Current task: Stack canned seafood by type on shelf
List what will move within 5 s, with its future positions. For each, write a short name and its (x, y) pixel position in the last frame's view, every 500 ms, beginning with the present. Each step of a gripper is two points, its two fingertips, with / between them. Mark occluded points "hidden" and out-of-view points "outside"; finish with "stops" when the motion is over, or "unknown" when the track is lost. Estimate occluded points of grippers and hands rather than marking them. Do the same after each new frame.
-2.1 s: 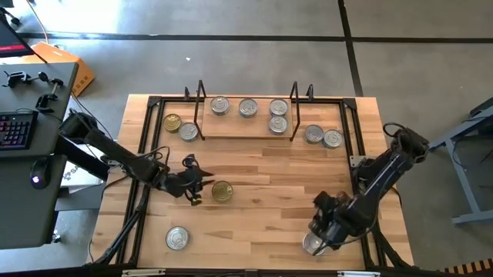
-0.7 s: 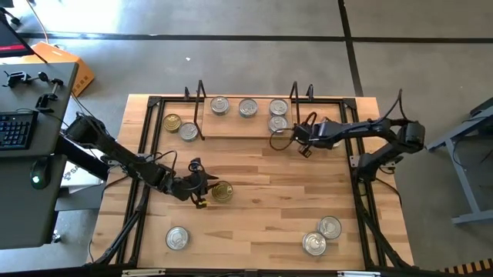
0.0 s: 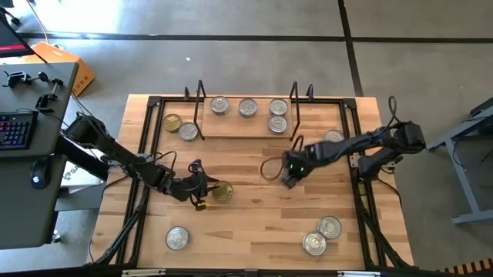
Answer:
silver seafood can with pale label: hidden (282, 186) (269, 190) (267, 189) (263, 188) (257, 186) (255, 185) (255, 185) (249, 183) (240, 188) (233, 191)
robot's left gripper: (219, 182)/(220, 187) (222, 186)/(222, 191) (248, 203)/(248, 203) (247, 175)/(247, 175) (252, 196)/(252, 196) (241, 171)/(241, 171) (249, 191)/(249, 191) (254, 190)/(252, 197) (246, 195)/(246, 195) (237, 197)/(237, 197) (234, 199)/(234, 199)
robot's right gripper: (291, 177)/(291, 177) (256, 178)/(256, 178) (286, 193)/(286, 193) (259, 203)/(259, 203) (280, 183)/(280, 183) (266, 194)/(266, 194) (277, 192)/(277, 192) (274, 189)/(274, 189) (263, 193)/(265, 188) (251, 200)/(251, 188) (239, 197)/(238, 187)

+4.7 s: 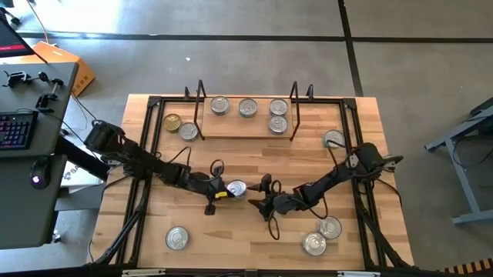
silver seafood can with pale label: (236, 189) (231, 193) (224, 191) (219, 188) (221, 187) (222, 185) (224, 185) (228, 192) (232, 201) (232, 203) (232, 205)
robot's left gripper: (234, 197)/(234, 197) (232, 199)/(232, 199) (224, 189)/(223, 194) (227, 178)/(227, 190) (227, 177)/(227, 187) (230, 178)/(229, 191) (229, 181)/(228, 187) (233, 184)/(232, 191) (231, 196)/(229, 204) stops
robot's right gripper: (249, 200)/(247, 189) (238, 196)/(237, 189) (233, 188)/(233, 182) (230, 186)/(231, 180) (234, 188)/(235, 182) (232, 188)/(232, 182) (230, 189)/(230, 181) (241, 200)/(244, 189) (237, 213)/(240, 200) (236, 197)/(242, 187) (232, 206)/(237, 195)

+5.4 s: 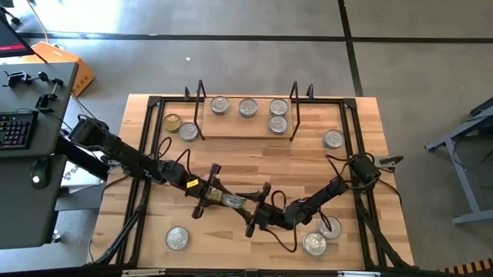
silver seafood can with pale label: (233, 201) (233, 195) (231, 189) (231, 184) (226, 160) (221, 136) (219, 128) (218, 124) stops
robot's left gripper: (233, 197)/(230, 205) (234, 186)/(231, 198) (236, 178)/(232, 191) (233, 184)/(231, 191) (226, 152)/(227, 158) (223, 128)/(224, 133) (221, 122)/(221, 129) (223, 120)/(222, 133) (228, 138)/(228, 152) (230, 169)/(232, 185) (229, 170)/(231, 185)
robot's right gripper: (232, 206)/(236, 195) (233, 197)/(235, 191) (231, 191)/(233, 185) (231, 192)/(233, 186) (245, 190)/(250, 181) (247, 190)/(252, 180) (247, 190)/(252, 180) (247, 190)/(252, 180) (244, 192)/(249, 182) (253, 196)/(258, 186) (318, 159)/(325, 155)

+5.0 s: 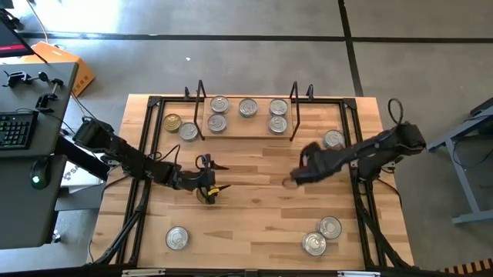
silver can with blue label: (333, 139) hidden hidden hidden hidden hidden (245, 183) (244, 188) (246, 195) (249, 195) (247, 185)
robot's left gripper: (229, 170)/(231, 185) (229, 171)/(230, 187) (229, 172)/(230, 187) (230, 182)/(230, 198) (230, 193)/(226, 209) (240, 189)/(234, 201) (241, 192)/(241, 193) (241, 199)/(241, 199) (244, 201)/(244, 201) (245, 201)/(245, 201) (229, 187)/(229, 187)
robot's right gripper: (318, 159)/(325, 155) (335, 147)/(335, 146) (331, 145)/(331, 145) (288, 179)/(288, 179) (245, 183)/(245, 183) (248, 187)/(248, 187) (254, 214)/(254, 214) (254, 215)/(254, 212) (254, 212)/(252, 199) (248, 204)/(248, 195) (249, 198)/(249, 193)

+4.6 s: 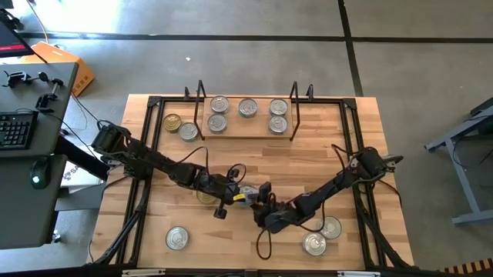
silver can with blue label: (249, 195) (247, 183) (245, 138) (247, 128) stops
silver can: (330, 228) (330, 228) (330, 228) (330, 228) (330, 228) (330, 228) (330, 228) (330, 228) (330, 228) (330, 228) (312, 217)
robot's left gripper: (245, 201)/(245, 201) (224, 182)/(224, 182) (200, 176)/(200, 176) (198, 178)/(198, 178) (198, 178)/(198, 178) (200, 178)/(200, 178) (202, 179)/(202, 179) (210, 190)/(210, 190) (217, 191)/(217, 191) (219, 189)/(219, 189) (220, 187)/(220, 187)
robot's right gripper: (249, 203)/(248, 196) (248, 191)/(249, 186) (246, 141)/(247, 136) (246, 137)/(248, 127) (245, 138)/(246, 129) (253, 139)/(253, 139) (245, 137)/(245, 137) (245, 190)/(245, 190) (251, 196)/(251, 196) (267, 203)/(267, 203) (331, 231)/(331, 231)

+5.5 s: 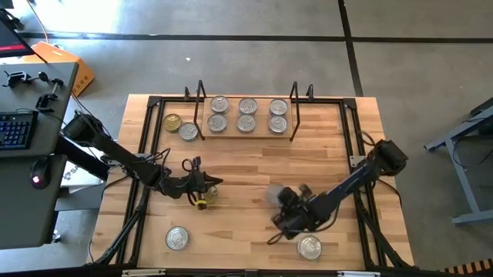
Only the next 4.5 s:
silver can: (276, 195) (249, 176) (249, 175) (252, 176) (254, 176) (254, 177) (254, 178) (255, 181) (255, 183) (256, 189)
robot's left gripper: (223, 181)/(223, 181) (234, 170)/(234, 170) (237, 172)/(237, 172) (237, 181)/(237, 181) (244, 175)/(244, 175) (241, 180)/(241, 180) (243, 168)/(243, 168) (246, 179)/(246, 179) (248, 186)/(246, 192) (249, 191)/(245, 198)
robot's right gripper: (281, 202)/(281, 202) (264, 184)/(264, 184) (260, 181)/(260, 181) (275, 180)/(275, 180) (263, 180)/(263, 180) (270, 180)/(270, 180) (255, 190)/(256, 183) (254, 185)/(254, 185) (253, 191)/(253, 191) (252, 200)/(252, 200)

